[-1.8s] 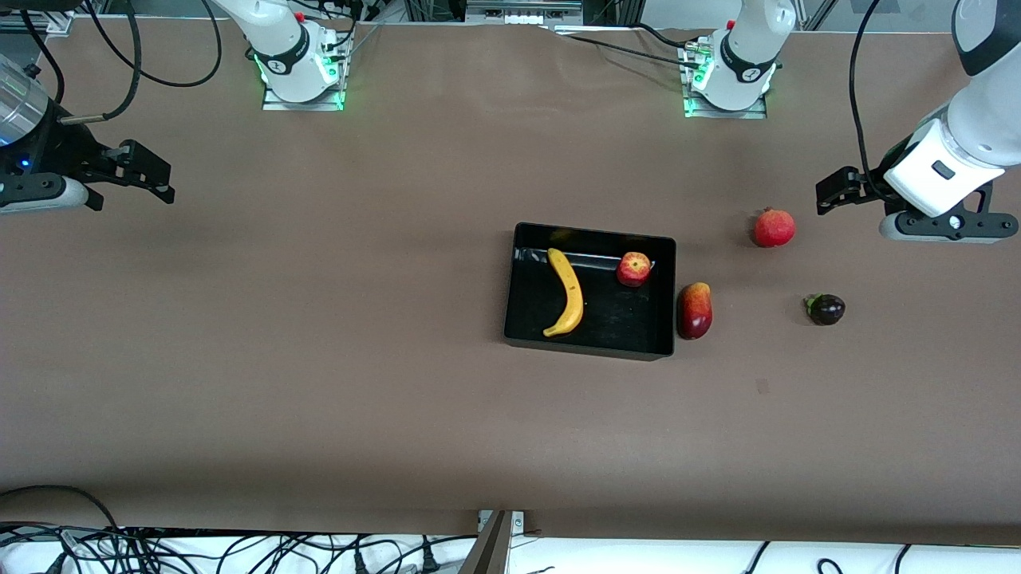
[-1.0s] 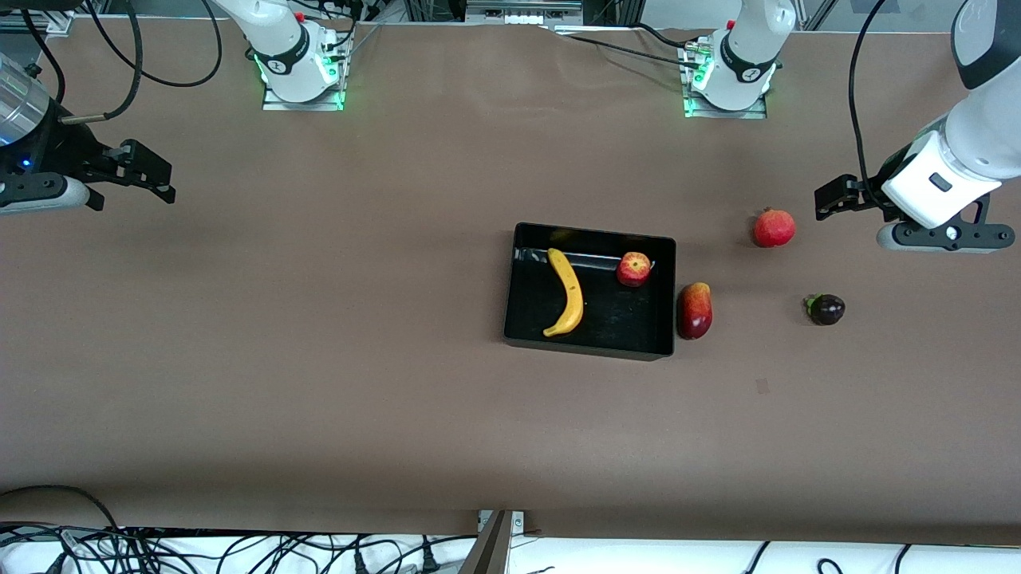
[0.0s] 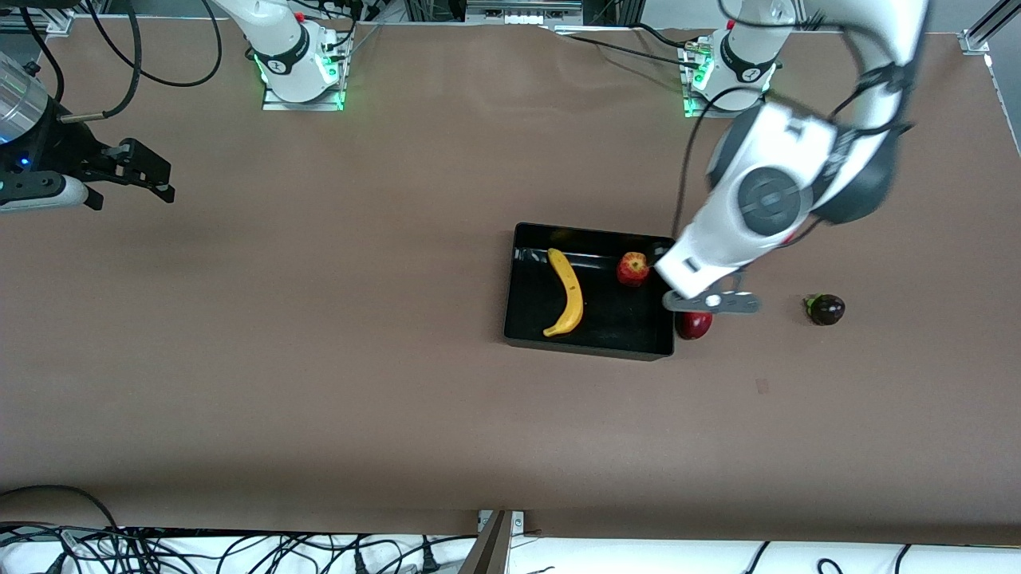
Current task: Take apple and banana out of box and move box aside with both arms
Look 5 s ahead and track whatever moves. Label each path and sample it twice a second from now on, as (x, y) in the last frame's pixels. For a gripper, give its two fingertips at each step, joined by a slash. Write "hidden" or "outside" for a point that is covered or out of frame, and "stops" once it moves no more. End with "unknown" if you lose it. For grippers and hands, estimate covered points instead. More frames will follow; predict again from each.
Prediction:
small red-yellow apple: (635, 268) hidden hidden hidden hidden hidden (735, 265) (729, 257) hidden hidden (727, 254)
robot's left gripper: (659, 266)/(711, 268) (608, 274)/(653, 277) (609, 271)/(651, 273) (608, 270)/(649, 273) (613, 276)/(642, 278) (648, 277)/(682, 278) (731, 268)/(763, 273) (710, 258)/(738, 263) (708, 258)/(750, 265) (674, 265)/(724, 275) (566, 280)/(611, 285)

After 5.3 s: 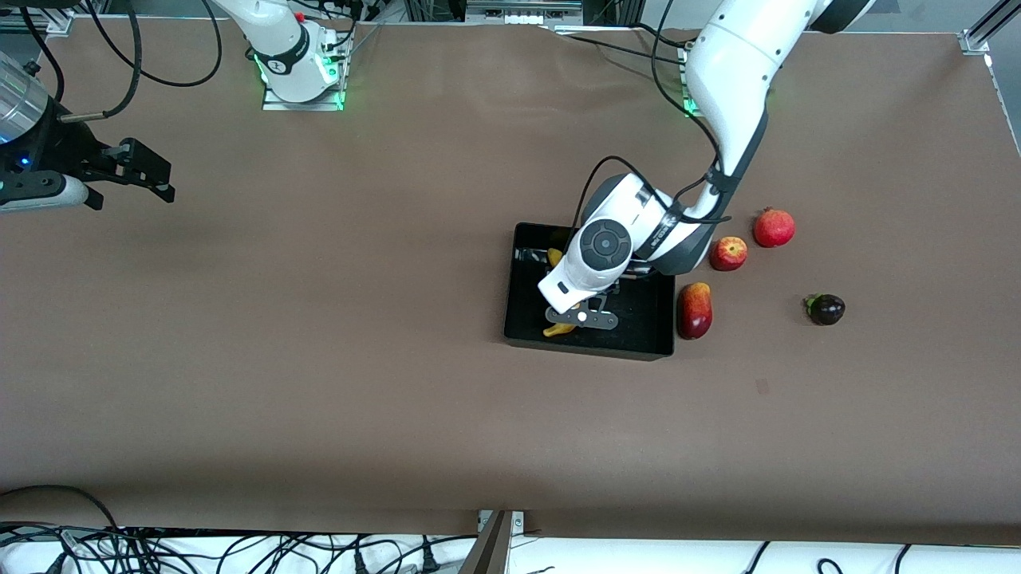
yellow banana: (568, 293) (568, 293) (579, 288) (679, 306) (764, 322) (766, 330) stops
black rectangular box: (590, 290) (590, 290) (590, 285) (590, 285) (590, 285) (590, 285) (590, 285) (590, 285) (589, 286) (579, 293) (484, 303)
robot's left gripper: (555, 286)/(597, 290) (556, 287)/(590, 291) (574, 289)/(590, 290) (655, 288)/(673, 288) (766, 327)/(784, 328) (765, 333)/(781, 336) (764, 334)/(808, 344) (790, 311)/(846, 323) (826, 261)/(888, 270) (839, 219)/(903, 216) (838, 216)/(902, 213)
robot's right gripper: (103, 204)/(169, 197) (103, 204)/(169, 197) (103, 204)/(169, 197) (103, 204)/(169, 197) (115, 207)/(179, 199) (259, 252)/(311, 235) (385, 272)/(433, 261) (476, 260)/(521, 265) (507, 252)/(541, 261) (509, 270)/(512, 271) (408, 306)/(410, 306)

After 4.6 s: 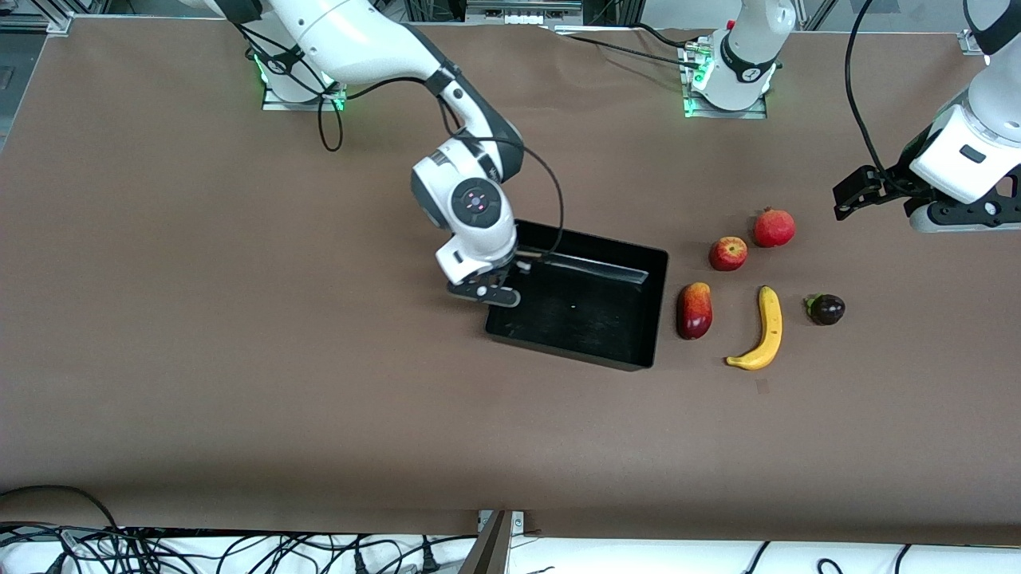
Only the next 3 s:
black rectangular box: (577, 295) (459, 306) (353, 310) (297, 293) stops
robot's right gripper: (499, 275)/(501, 276) (372, 314)/(375, 314) (263, 310)/(265, 310) (226, 289)/(228, 289) (215, 294)/(235, 293) (160, 285)/(209, 276) unknown

